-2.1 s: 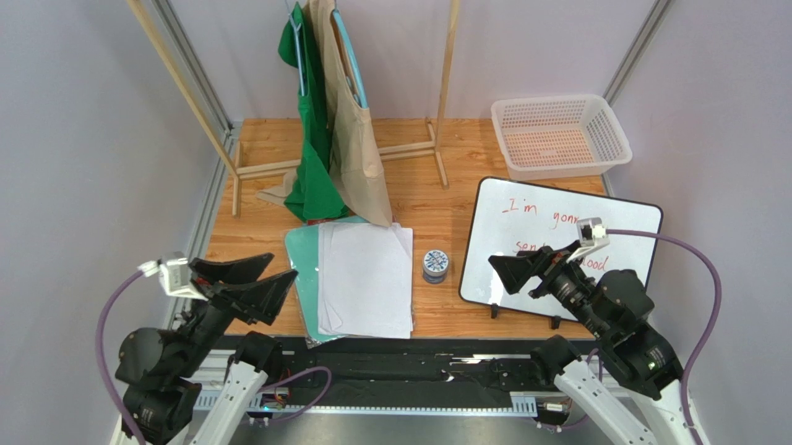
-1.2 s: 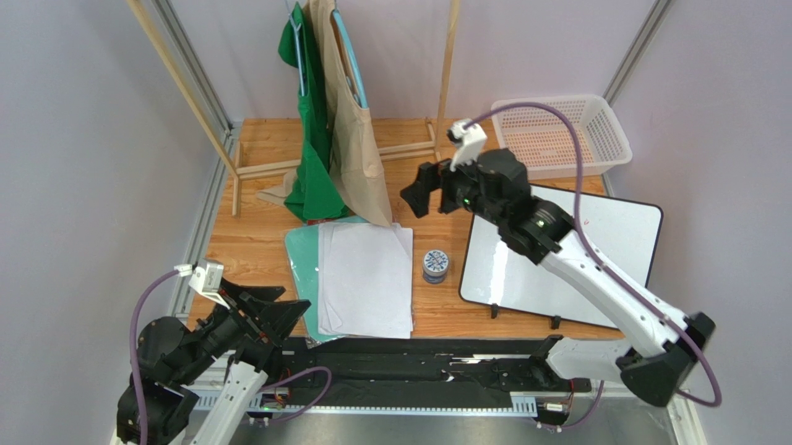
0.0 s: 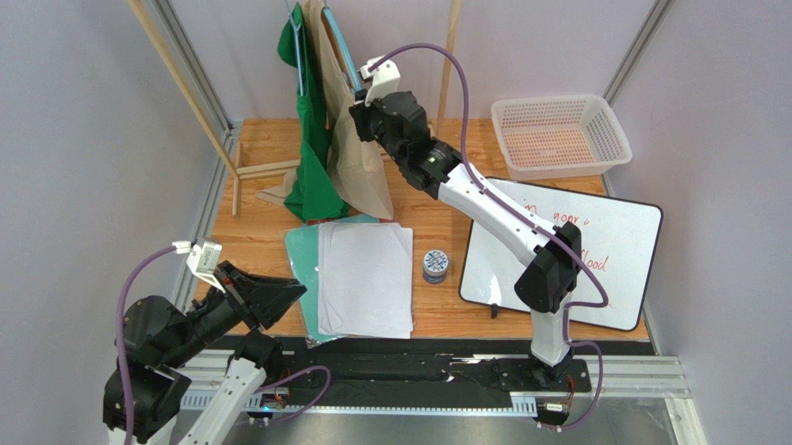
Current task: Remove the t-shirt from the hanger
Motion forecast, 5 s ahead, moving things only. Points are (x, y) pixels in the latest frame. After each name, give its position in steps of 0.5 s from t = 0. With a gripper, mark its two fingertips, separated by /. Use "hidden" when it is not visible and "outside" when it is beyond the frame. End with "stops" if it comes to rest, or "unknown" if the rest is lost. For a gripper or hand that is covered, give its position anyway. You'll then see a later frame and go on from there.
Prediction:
tan t-shirt: (349, 133) (351, 130) (353, 114) (359, 102) (361, 98) (364, 97) (371, 99) (379, 109) (402, 134) (406, 164) (408, 176)
blue plastic hanger: (339, 47) (353, 49) (361, 39) (373, 33) (378, 33) (386, 31) (397, 31) (407, 49) (416, 76) (405, 102) (401, 115)
green t-shirt: (312, 130) (315, 133) (316, 132) (323, 133) (322, 131) (323, 131) (328, 133) (330, 136) (333, 128) stops
robot's left gripper: (299, 280)/(305, 284) (306, 273)/(306, 273) (309, 276)/(309, 276) (309, 276)/(309, 276) (309, 276)/(309, 276) (311, 274)/(311, 274) (313, 272)/(313, 272) (314, 271)/(314, 271) (368, 219)/(370, 220) (413, 108)/(429, 104) (407, 132)/(425, 124)
robot's right gripper: (356, 108)/(360, 107) (364, 112)/(367, 111) (363, 97)/(365, 97) (379, 92)/(380, 93) (384, 97)/(384, 98) (392, 94)/(392, 95) (403, 93)/(403, 94) (413, 115)/(414, 116) (430, 142)/(432, 142) (417, 160)/(420, 159) (422, 170)/(425, 169)

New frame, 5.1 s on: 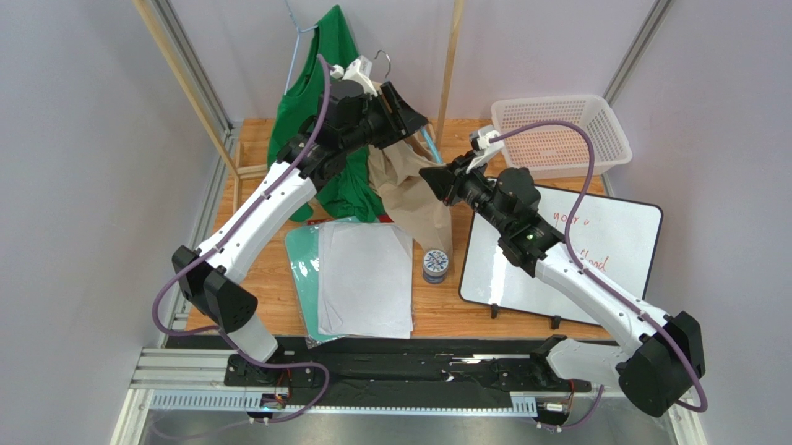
tan t-shirt: (408, 177) (404, 166) (397, 147) (394, 142) (397, 143) (401, 145) (401, 144) (401, 148) (401, 151) (400, 153) (405, 161)
blue plastic hanger: (401, 116) (403, 110) (402, 102) (400, 92) (401, 87) (403, 85) (403, 84) (401, 92) (395, 112) (391, 135) (399, 146)
robot's left gripper: (410, 128)/(426, 120) (446, 112)/(446, 112) (431, 114)/(431, 114) (432, 104)/(432, 104) (432, 87)/(432, 87) (430, 75)/(430, 75) (427, 69)/(427, 69) (427, 76)/(427, 76) (418, 117)/(418, 117) (417, 145)/(417, 145) (423, 154)/(423, 154)
robot's right gripper: (422, 170)/(425, 169) (425, 177)/(427, 175) (426, 190)/(457, 177) (423, 209)/(442, 198) (432, 197)/(432, 197) (441, 197)/(441, 197) (445, 196)/(445, 196) (437, 189)/(437, 189) (424, 171)/(424, 171) (416, 163)/(418, 163) (421, 173)/(452, 163)

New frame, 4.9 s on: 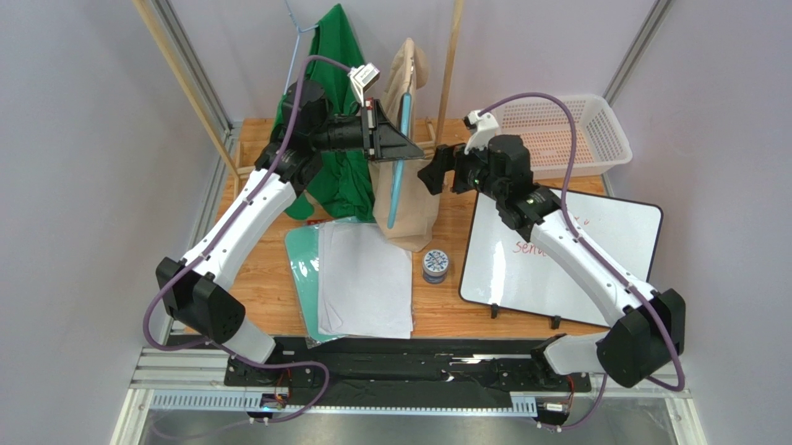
tan t-shirt: (405, 161) (405, 163) (405, 163) (406, 163) (422, 160) (413, 174) stops
blue plastic hanger: (400, 146) (396, 151) (395, 156) (395, 163) (385, 150) (354, 122) (366, 133) (377, 137) (388, 143) (396, 145) (403, 141)
robot's left gripper: (424, 153)/(424, 153) (418, 162)/(418, 162) (418, 168)/(418, 168) (415, 180)/(415, 180) (403, 189)/(403, 189) (383, 172)/(383, 172) (397, 161)/(397, 161) (412, 147)/(412, 147) (427, 145)/(427, 145) (430, 150)/(430, 150) (433, 147)/(435, 144)
robot's right gripper: (419, 174)/(449, 166) (416, 134)/(441, 120) (401, 117)/(415, 107) (422, 80)/(422, 80) (434, 70)/(434, 70) (417, 106)/(417, 106) (403, 143)/(428, 141) (430, 181)/(463, 180) (422, 217)/(441, 201) (413, 213)/(425, 203) (424, 200)/(426, 199)

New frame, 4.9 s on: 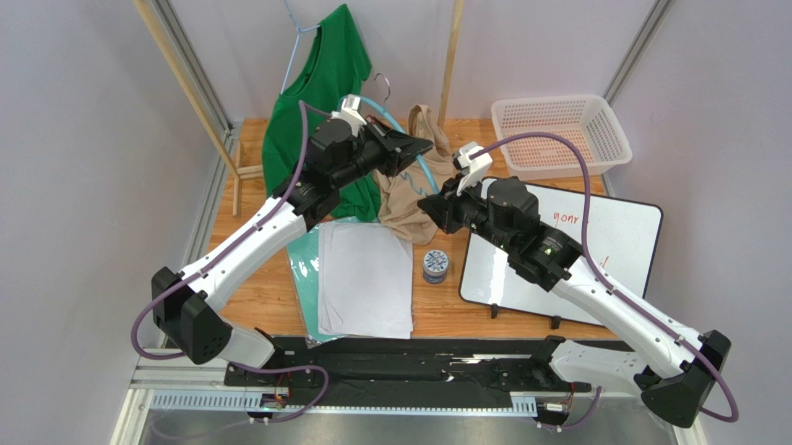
blue plastic hanger: (398, 142) (416, 138) (423, 119) (421, 32) (406, 25) (411, 18) (406, 16) (387, 32) (387, 40) (390, 48) (393, 51)
robot's left gripper: (432, 144)/(432, 144) (432, 168)/(442, 155) (358, 188)/(374, 188) (317, 218)/(336, 219) (307, 222)/(327, 224) (307, 224)/(327, 226) (308, 225)/(328, 227) (312, 226)/(331, 228) (320, 227)/(340, 230) (324, 228)/(344, 230) (325, 230)/(346, 233)
robot's right gripper: (423, 201)/(424, 200) (435, 202)/(437, 201) (438, 182)/(440, 182) (424, 107)/(425, 108) (408, 100)/(409, 101) (411, 89)/(412, 90) (407, 81)/(408, 82) (399, 74)/(402, 76) (399, 93)/(426, 104) (418, 150)/(450, 150) (408, 164)/(440, 157)

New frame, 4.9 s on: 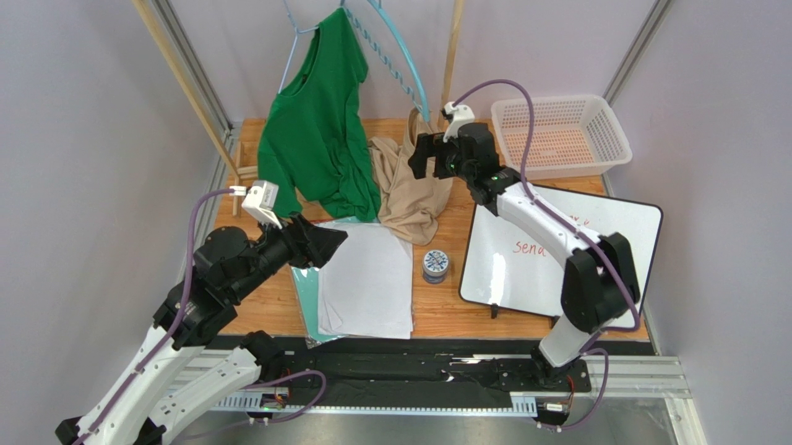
tan t-shirt: (413, 179) (413, 179) (413, 179) (414, 178) (438, 148) (530, 107) (585, 111) (568, 118) (553, 140) (551, 147) (551, 147)
green t-shirt: (319, 129) (319, 129) (319, 129) (319, 129) (325, 128) (352, 136) (347, 137) (340, 133) stops
robot's left gripper: (326, 229)/(346, 232) (320, 230)/(342, 234) (320, 226)/(343, 230) (319, 227)/(341, 232) (311, 228)/(333, 233) (313, 228)/(335, 233) (318, 229)/(341, 234) (329, 222)/(353, 228) (340, 227)/(362, 233) (335, 237)/(354, 242) (336, 242)/(354, 245)
robot's right gripper: (410, 161)/(442, 156) (412, 147)/(443, 137) (412, 158)/(437, 151) (427, 156)/(427, 156) (472, 101)/(472, 101) (574, 8)/(574, 8) outside outside (567, 100)/(569, 102) (543, 113)/(568, 134) (554, 131)/(577, 147)

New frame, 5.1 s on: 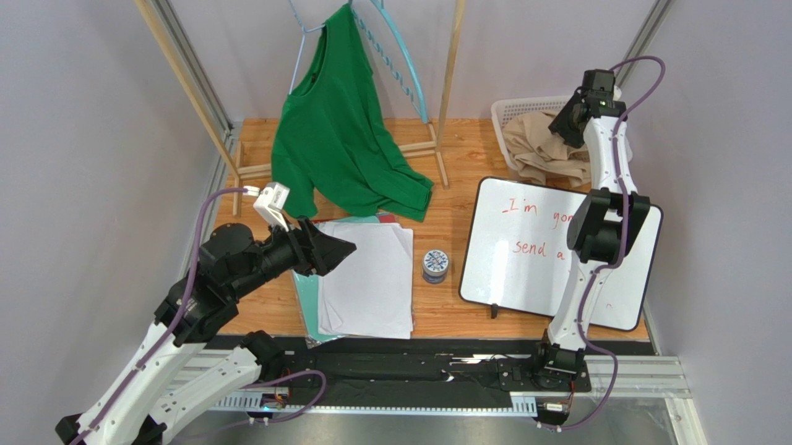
blue plastic hanger: (394, 51) (394, 51) (394, 51) (394, 51) (394, 51) (394, 51) (394, 51) (392, 49) (376, 46) (378, 43) (384, 46)
green t-shirt: (340, 132) (340, 132) (340, 132) (340, 132) (340, 132) (340, 132) (340, 132) (338, 130) (329, 137) (321, 129) (312, 117)
thin light-blue wire hanger: (316, 42) (316, 42) (316, 42) (316, 42) (316, 42) (316, 42) (316, 42) (306, 41) (287, 41) (269, 36) (266, 24)
robot's left gripper: (337, 242)/(355, 245) (329, 231)/(352, 234) (323, 228)/(346, 231) (309, 231)/(335, 234) (293, 154)/(321, 150) (272, 95)/(296, 87) (286, 92)/(299, 89) (295, 94)/(300, 92) (292, 90)/(292, 90) (285, 81)/(285, 81) (279, 64)/(279, 64)
robot's right gripper: (554, 133)/(567, 142) (542, 145)/(555, 154) (546, 116)/(575, 135) (513, 124)/(551, 138) (460, 186)/(497, 187) (446, 200)/(480, 197) (450, 203)/(484, 197) (450, 204)/(484, 198) (451, 208)/(485, 202) stops

